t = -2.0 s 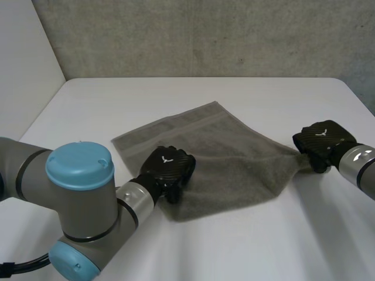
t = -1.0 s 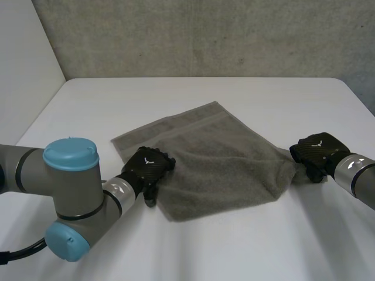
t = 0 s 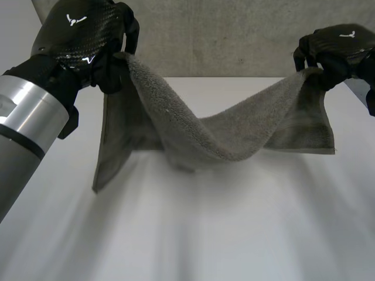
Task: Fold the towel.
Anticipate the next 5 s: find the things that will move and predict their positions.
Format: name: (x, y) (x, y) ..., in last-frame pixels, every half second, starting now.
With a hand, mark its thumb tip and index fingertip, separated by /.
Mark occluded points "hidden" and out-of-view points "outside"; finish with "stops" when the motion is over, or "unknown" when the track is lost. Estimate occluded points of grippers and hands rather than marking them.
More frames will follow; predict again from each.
grey towel: (208, 126) (214, 166) (205, 128) (204, 138) (196, 136) (189, 136) (186, 138) (192, 148) (198, 159) (182, 153) (160, 142)
left hand: (114, 88)/(130, 54) (154, 139)/(161, 120) (144, 127)/(147, 112) (137, 144)/(144, 125) (150, 117)/(159, 91) (163, 107)/(173, 81) (164, 110)/(173, 85) (153, 130)/(161, 107) (142, 149)/(149, 129) (132, 146)/(139, 127) (123, 136)/(129, 119)
right hand: (323, 87)/(301, 70) (280, 109)/(272, 97) (272, 111)/(258, 78) (248, 167)/(228, 123) (210, 171)/(196, 130) (192, 169)/(184, 130) (185, 169)/(177, 151) (230, 147)/(218, 134) (275, 126)/(260, 117) (274, 131)/(257, 113) (262, 143)/(244, 111)

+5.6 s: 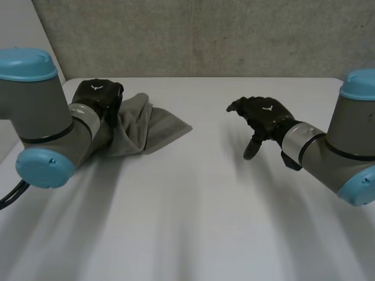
grey towel: (134, 130) (145, 123) (159, 120) (179, 126) (213, 143) (204, 118) (182, 129) (183, 132) (184, 136) (189, 140) (196, 145)
left hand: (112, 124)/(117, 109) (130, 92)/(138, 71) (131, 86)/(141, 62) (124, 104)/(133, 82) (136, 135)/(143, 115) (137, 96)/(142, 79) (123, 160)/(131, 144) (123, 167)/(132, 148) (123, 174)/(133, 152) (122, 170)/(136, 145) (120, 160)/(139, 130)
right hand: (248, 157)/(229, 109) (197, 154)/(186, 101) (194, 130)/(188, 84) (221, 113)/(211, 84) (258, 102)/(237, 88) (254, 78)/(238, 58) (241, 138)/(226, 118) (258, 148)/(244, 128) (275, 157)/(263, 137) (287, 156)/(276, 138) (295, 150)/(284, 134)

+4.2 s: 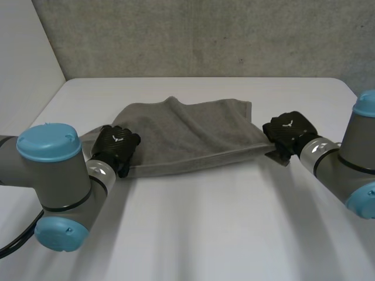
grey towel: (184, 137) (192, 142) (195, 145) (192, 146) (191, 146) (190, 148) (190, 149) (191, 148) (200, 152) (205, 154) (199, 147)
left hand: (123, 176)/(134, 153) (121, 166)/(137, 139) (118, 159)/(138, 131) (117, 155)/(134, 135) (106, 148)/(119, 133) (92, 169)/(106, 151) (86, 190)/(104, 164) (85, 189)/(104, 164) (76, 155)/(91, 135) (67, 128)/(79, 110) (69, 138)/(79, 119)
right hand: (282, 159)/(271, 140) (290, 153)/(279, 136) (294, 151)/(282, 135) (293, 153)/(281, 137) (296, 151)/(284, 135) (294, 154)/(281, 137) (292, 157)/(278, 141) (295, 153)/(282, 137) (313, 141)/(295, 125) (325, 134)/(302, 117) (316, 143)/(294, 124)

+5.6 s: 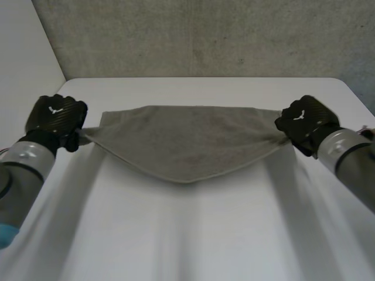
grey towel: (190, 139) (211, 158) (200, 161) (200, 160) (200, 159) (200, 159) (200, 159) (239, 164) (218, 164) (210, 164) (210, 164)
left hand: (71, 149)/(80, 129) (59, 165)/(71, 140) (87, 151)/(96, 132) (96, 156)/(107, 118) (101, 162)/(113, 112) (101, 170)/(113, 117) (101, 174)/(112, 120) (97, 159)/(107, 100) (106, 150)/(117, 89) (123, 157)/(135, 97) (140, 169)/(155, 108)
right hand: (305, 153)/(284, 132) (339, 146)/(311, 124) (305, 146)/(287, 130) (302, 143)/(281, 109) (302, 149)/(280, 105) (305, 170)/(284, 128) (310, 181)/(294, 154) (353, 138)/(341, 119) (209, 172)/(195, 152) (211, 186)/(196, 164) (262, 190)/(246, 165)

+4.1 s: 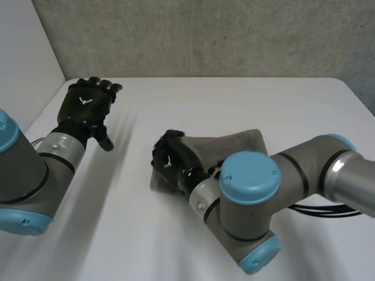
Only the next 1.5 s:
grey towel: (210, 164) (210, 164) (210, 164) (193, 164)
left hand: (109, 148)/(120, 88) (126, 160)/(139, 99) (143, 172)/(159, 111) (128, 147)/(137, 80)
right hand: (170, 183)/(156, 163) (221, 187)/(206, 164) (272, 191)/(256, 165) (190, 180)/(174, 157)

